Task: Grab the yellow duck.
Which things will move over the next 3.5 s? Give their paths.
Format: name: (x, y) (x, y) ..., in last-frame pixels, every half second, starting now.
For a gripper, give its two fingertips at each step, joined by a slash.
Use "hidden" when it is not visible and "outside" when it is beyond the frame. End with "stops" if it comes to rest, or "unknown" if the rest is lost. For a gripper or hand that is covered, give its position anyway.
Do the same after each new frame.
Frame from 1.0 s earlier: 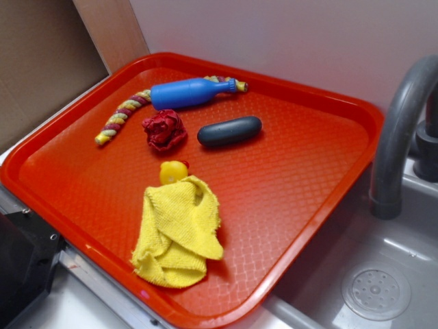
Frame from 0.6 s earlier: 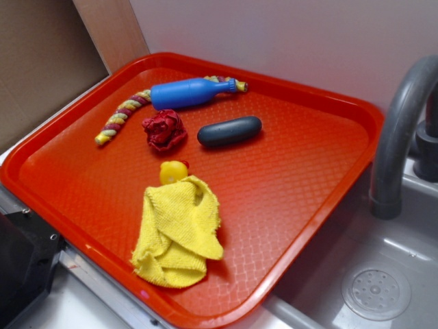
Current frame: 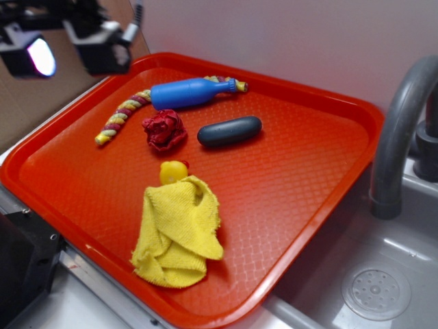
yellow rubber duck: (174, 173) (174, 173) (174, 173) (174, 173) (181, 174) (181, 175) (164, 139) (143, 57)
yellow cloth: (178, 233) (178, 233) (178, 233) (178, 233) (179, 234) (178, 236) (178, 223) (188, 194)
robot's right gripper: (56, 71)/(115, 68) (153, 124)/(213, 117) (157, 154)/(214, 154) (161, 165)/(215, 167) (166, 181)/(220, 185) (171, 187)/(213, 191) (163, 151)/(206, 151) (137, 63)/(186, 54)

